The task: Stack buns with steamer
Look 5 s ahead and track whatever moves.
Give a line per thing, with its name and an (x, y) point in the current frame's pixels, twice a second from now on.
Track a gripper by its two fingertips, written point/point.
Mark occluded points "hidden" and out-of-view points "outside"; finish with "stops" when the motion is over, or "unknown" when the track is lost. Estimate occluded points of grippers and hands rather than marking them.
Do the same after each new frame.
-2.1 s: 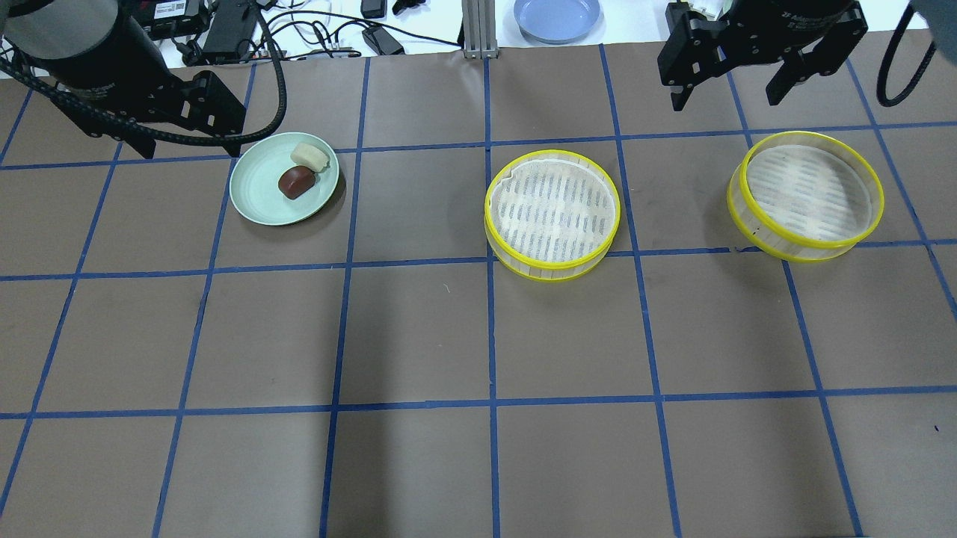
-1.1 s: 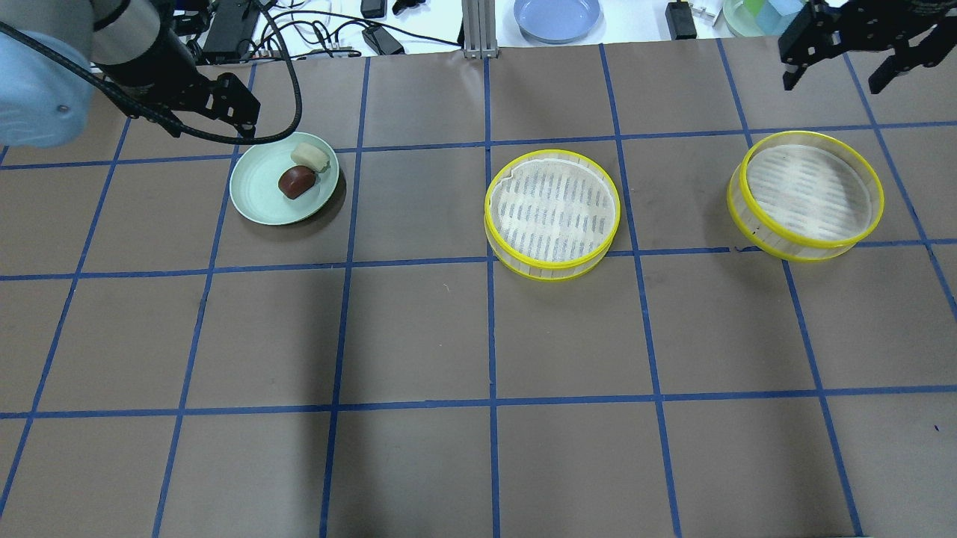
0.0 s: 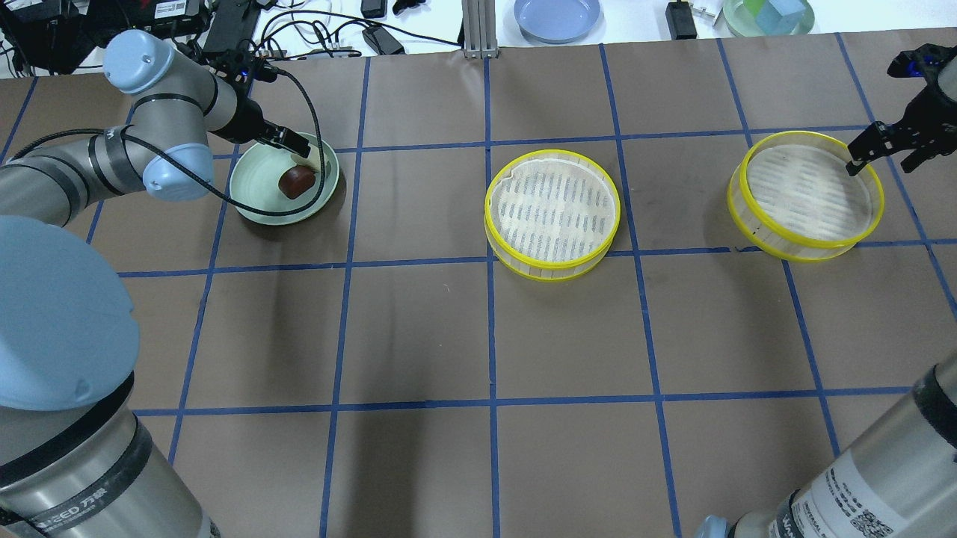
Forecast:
white bun: (309, 155) (309, 155) (312, 155) (367, 141) (422, 126) (506, 150) (517, 207) (511, 220) stops
yellow-rimmed steamer basket: (806, 196) (806, 196) (806, 196) (806, 196) (806, 196) (805, 196) (803, 197) (806, 198) (801, 188) (759, 170) (674, 156)
robot's left gripper: (269, 141)/(308, 153) (287, 151)/(322, 156) (298, 151)/(319, 153) (301, 135)/(306, 135) (371, 108)/(374, 106) (497, 147)/(501, 144) (513, 201)/(518, 198) (495, 214)/(535, 185) (481, 187)/(526, 155) (359, 138)/(410, 116) (266, 152)/(317, 144)
robot's right gripper: (851, 170)/(903, 168) (847, 190)/(890, 188) (849, 194)/(881, 193) (856, 184)/(885, 182) (855, 186)/(881, 184) (857, 191)/(872, 190) (861, 192)/(866, 192) (866, 191)/(870, 191) (871, 179)/(876, 179) (835, 157)/(840, 156) (759, 133)/(765, 133)

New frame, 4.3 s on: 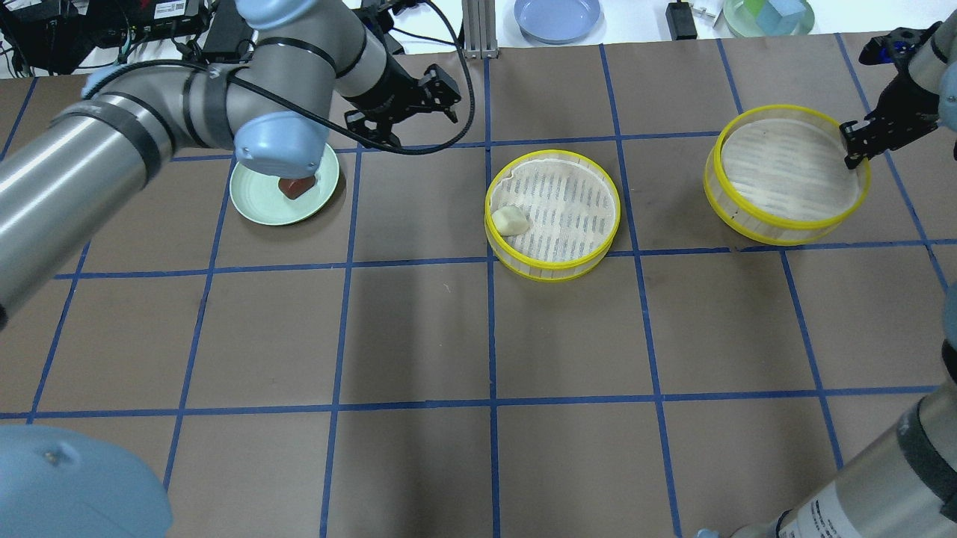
brown bun: (298, 181) (298, 181) (298, 181) (298, 181) (298, 181) (296, 178) (291, 164) (297, 134) (315, 114) (358, 108) (439, 130)
yellow-rimmed steamer basket: (787, 175) (701, 161) (616, 146) (555, 158) (551, 182) (552, 186) (554, 191) (562, 197) stops
robot's left gripper: (406, 148)/(455, 121) (279, 141)/(331, 128) (252, 169)/(299, 175) (260, 164)/(298, 182) (282, 173)/(310, 189) (296, 181)/(302, 184) (290, 162)/(295, 164) (297, 134)/(301, 134) (307, 114)/(312, 114) (354, 97)/(359, 95) (447, 111)/(451, 107)
robot's right gripper: (851, 163)/(856, 163) (786, 141)/(792, 141) (694, 132)/(700, 133) (622, 166)/(628, 167) (618, 190)/(624, 191) (619, 193)/(625, 193) (621, 197)/(627, 197) (631, 202)/(636, 202) (624, 201)/(646, 202) (617, 180)/(664, 183) (635, 144)/(690, 148)

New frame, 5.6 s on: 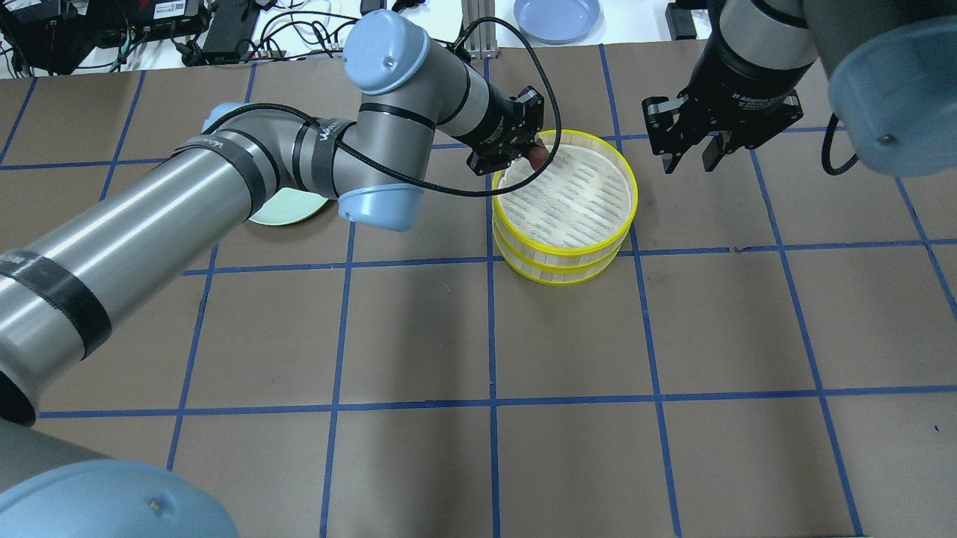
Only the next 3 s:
brown bun: (535, 155) (546, 184) (548, 200) stops
robot's left gripper: (532, 155)/(538, 149) (526, 185)/(559, 146) (509, 181)/(552, 137) (421, 140)/(474, 108) (281, 138)/(345, 126) (204, 147)/(278, 148) (198, 162)/(270, 156)
robot's right gripper: (670, 166)/(700, 165) (647, 163)/(727, 155) (648, 165)/(728, 157) (650, 166)/(730, 156) (649, 145)/(729, 136) stops

